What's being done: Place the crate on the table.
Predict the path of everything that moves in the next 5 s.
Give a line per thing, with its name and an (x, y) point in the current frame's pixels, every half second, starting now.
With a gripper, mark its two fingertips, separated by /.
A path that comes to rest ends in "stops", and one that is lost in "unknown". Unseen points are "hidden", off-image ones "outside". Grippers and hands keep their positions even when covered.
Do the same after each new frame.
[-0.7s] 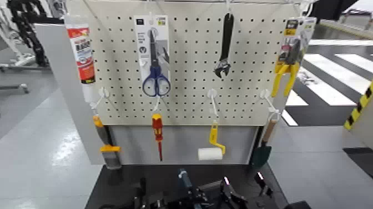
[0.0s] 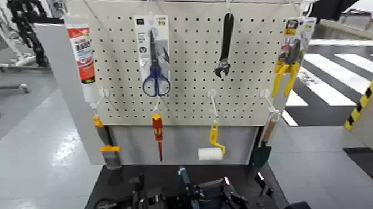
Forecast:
dark blue crate with handle: (189, 205) (186, 202) (183, 198) (183, 196) (182, 196) (181, 197) stops
left gripper: (200, 190)/(202, 197) (196, 181)/(197, 188) (191, 172)/(192, 179) (189, 168)/(190, 175) (190, 169)/(191, 175) (188, 170)/(189, 176) (188, 169)/(188, 178) (186, 164)/(184, 181) (181, 161)/(177, 185) (176, 166)/(169, 188) (167, 169)/(153, 186)

